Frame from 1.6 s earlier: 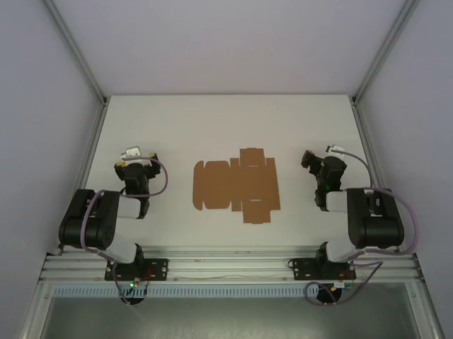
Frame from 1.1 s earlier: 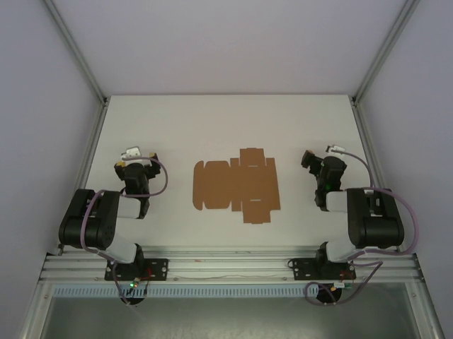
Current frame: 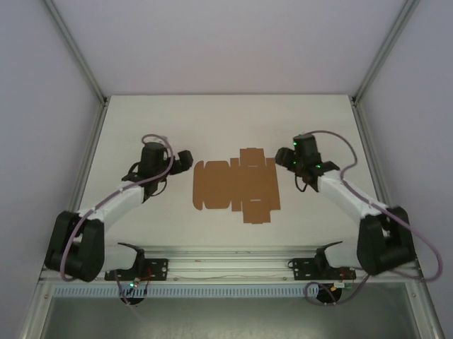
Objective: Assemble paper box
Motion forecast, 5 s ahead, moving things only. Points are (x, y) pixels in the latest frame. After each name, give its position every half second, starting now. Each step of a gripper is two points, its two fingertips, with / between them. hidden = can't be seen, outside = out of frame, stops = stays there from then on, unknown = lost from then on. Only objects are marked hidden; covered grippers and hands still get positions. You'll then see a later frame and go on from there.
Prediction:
brown cardboard box blank: (238, 185) (238, 183) (237, 181) (241, 178) (246, 175) (243, 169) (235, 155) (236, 148) (237, 144) (238, 147) (239, 168)
robot's left gripper: (166, 158)/(188, 153) (181, 176)/(202, 171) (192, 176)/(208, 172) (204, 169)/(215, 165) (221, 159)/(230, 159) (222, 159)/(223, 159) (210, 148)/(211, 148) (204, 150)/(204, 150) (201, 151)/(201, 151) (189, 150)/(203, 152) (168, 167)/(192, 162)
robot's right gripper: (276, 156)/(291, 158) (264, 173)/(270, 174) (263, 171)/(267, 172) (265, 167)/(269, 168) (263, 167)/(268, 168) (263, 171)/(273, 172) (274, 159)/(291, 159) (269, 161)/(277, 155) (273, 155)/(275, 152) (276, 151)/(276, 151) (262, 156)/(262, 156)

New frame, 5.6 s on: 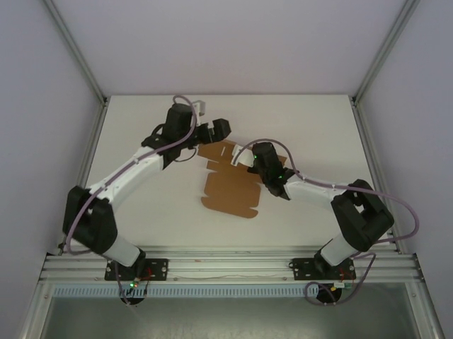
brown cardboard box blank: (236, 177) (236, 178) (235, 179) (227, 168) (220, 157) (220, 160) (223, 165) (225, 167) stops
robot's left gripper: (209, 129)/(229, 125) (224, 134)/(239, 132) (229, 140)/(239, 137) (236, 139)/(242, 134) (241, 125)/(244, 122) (201, 128)/(218, 125) (173, 151)/(193, 147) (193, 153)/(209, 154) (210, 151)/(219, 152) (214, 151)/(215, 151) (217, 154)/(217, 154)

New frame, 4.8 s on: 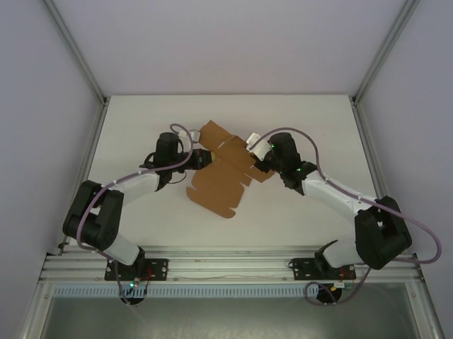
brown cardboard box blank: (226, 169) (226, 169) (226, 171) (227, 175) (232, 173) (242, 167) (246, 164) (246, 162) (246, 162) (246, 163) (243, 169)
robot's left gripper: (215, 153)/(215, 153) (216, 155)/(216, 155) (218, 159)/(219, 159) (219, 163)/(219, 164) (218, 164)/(219, 164) (200, 159)/(217, 162) (185, 148)/(204, 147) (198, 123)/(212, 132) (213, 136)/(219, 143) (215, 137)/(216, 137) (223, 150)/(223, 150)
robot's right gripper: (250, 151)/(252, 147) (261, 151)/(262, 148) (262, 156)/(269, 141) (261, 167)/(264, 152) (262, 159)/(262, 159) (265, 148)/(265, 148) (258, 134)/(258, 134) (255, 133)/(255, 133) (254, 131)/(254, 131) (254, 135)/(254, 135) (250, 144)/(250, 144)

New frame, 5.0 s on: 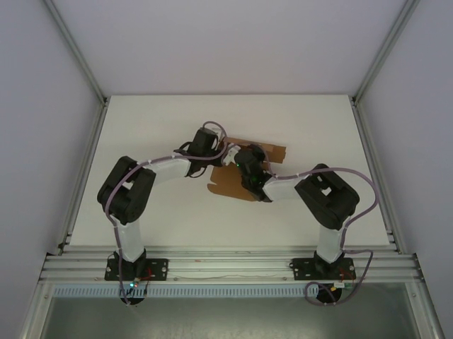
brown cardboard box blank: (243, 169) (243, 169) (239, 167) (240, 168) (241, 168) (241, 169) (240, 171) (240, 167) (241, 168) (236, 179) (242, 185)
robot's left gripper: (223, 150)/(224, 150) (218, 153)/(223, 153) (185, 147)/(205, 147) (179, 148)/(197, 145) (209, 154)/(221, 157) (215, 161)/(225, 166) (217, 159)/(228, 164) (220, 152)/(225, 153) (223, 152)/(224, 153) (225, 160)/(226, 161) (230, 166)/(231, 166)
robot's right gripper: (250, 144)/(250, 144) (249, 145)/(249, 145) (249, 144)/(249, 144) (246, 143)/(246, 143) (247, 144)/(247, 144) (246, 148)/(246, 148) (244, 152)/(244, 152) (245, 148)/(245, 148) (245, 161)/(245, 149) (247, 163)/(256, 143) (237, 156)/(242, 147)

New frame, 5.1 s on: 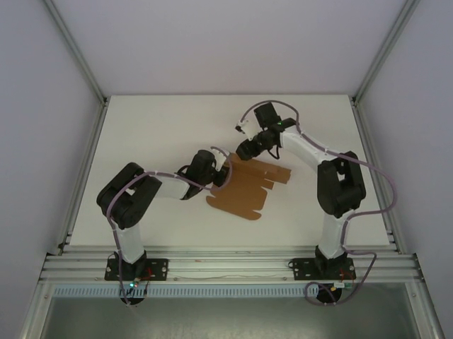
brown cardboard box blank: (243, 186) (239, 186) (236, 184) (239, 182) (237, 182) (237, 182) (237, 182) (237, 182) (234, 178) (231, 174) (232, 172)
robot's left gripper: (230, 165)/(230, 166) (227, 163)/(232, 166) (232, 155)/(233, 155) (228, 153)/(229, 153) (225, 155)/(230, 157) (227, 153)/(228, 153) (219, 155)/(230, 160) (229, 153)/(230, 153) (216, 149)/(217, 149) (210, 153)/(211, 154) (213, 150)/(214, 150)
robot's right gripper: (236, 155)/(240, 148) (233, 158)/(236, 153) (234, 155)/(238, 150) (232, 152)/(236, 150) (231, 154)/(234, 152) (232, 152)/(235, 150) (232, 153)/(236, 151) (234, 152)/(239, 149) (253, 153)/(274, 144) (256, 155)/(277, 146) (246, 160)/(268, 149)

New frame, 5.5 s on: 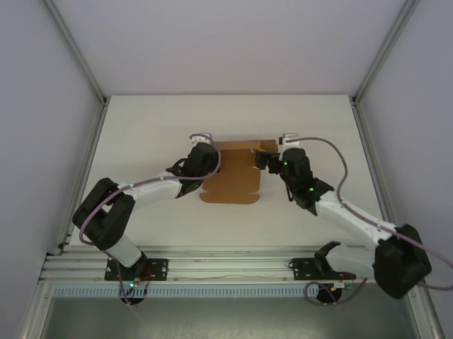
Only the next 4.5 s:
brown cardboard box blank: (233, 169) (233, 169) (233, 168) (234, 166) (234, 163) (236, 162) stops
robot's left gripper: (213, 150)/(214, 151) (214, 148)/(215, 148) (214, 149)/(215, 149) (214, 148)/(216, 148) (211, 150)/(213, 150) (212, 147)/(214, 147) (210, 142)/(212, 142) (213, 144)/(214, 143) (213, 146)/(214, 146) (211, 147)/(212, 146)
robot's right gripper: (257, 153)/(282, 145) (277, 161)/(301, 161) (264, 138)/(273, 134) (252, 147)/(252, 147) (238, 139)/(238, 139) (243, 141)/(247, 141) (268, 160)/(290, 161) (261, 149)/(281, 149) (248, 150)/(265, 149) (245, 147)/(248, 147)

